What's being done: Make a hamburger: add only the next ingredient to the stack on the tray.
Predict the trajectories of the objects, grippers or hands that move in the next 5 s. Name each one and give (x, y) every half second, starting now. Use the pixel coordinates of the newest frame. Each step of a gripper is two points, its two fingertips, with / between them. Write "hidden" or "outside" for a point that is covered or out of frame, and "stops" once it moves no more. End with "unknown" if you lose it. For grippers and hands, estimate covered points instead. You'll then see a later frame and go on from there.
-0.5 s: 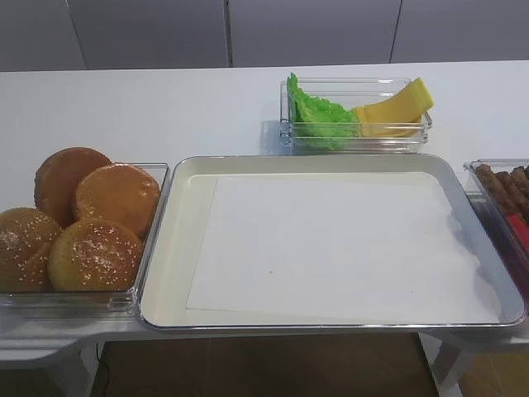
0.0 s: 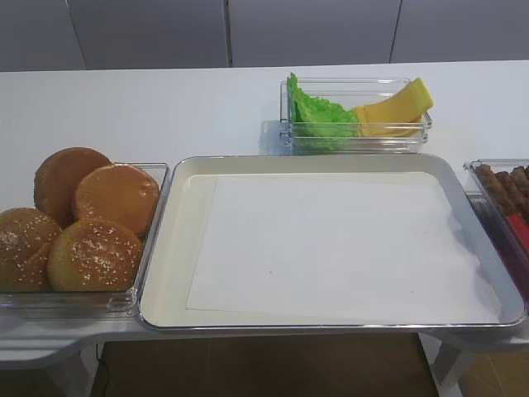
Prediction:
plain bottom bun half: (73, 188) (73, 188) (73, 188) (73, 188) (73, 188) (73, 188) (72, 186) (67, 160) (87, 121) (174, 133) (284, 174)
black robot gripper: outside outside outside (51, 126)/(7, 131) (67, 146)/(28, 155) (78, 170)/(50, 178) (76, 174)/(61, 178) (69, 148)/(57, 149) (88, 108)/(77, 110) (187, 128)/(158, 128) (322, 185)/(255, 179)

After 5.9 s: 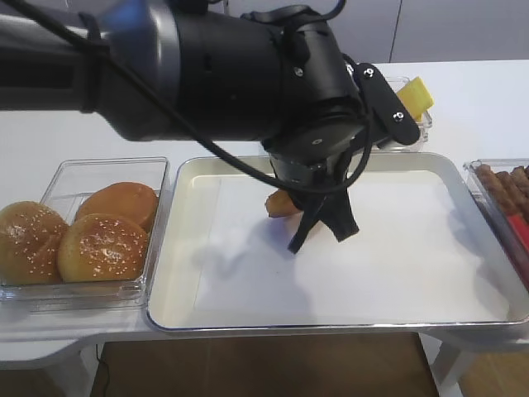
plain bottom bun half: (303, 198) (301, 196) (300, 197) (299, 204) (300, 209) (300, 220) stops
black robot gripper: (348, 236)/(293, 251) (348, 238)/(294, 254) (347, 241)/(294, 255) (349, 246)/(297, 260) (353, 251)/(302, 264) (359, 256)/(308, 267) (369, 241)/(316, 253) (327, 152)/(299, 173) (163, 83)/(140, 89) (45, 33)/(26, 28) outside

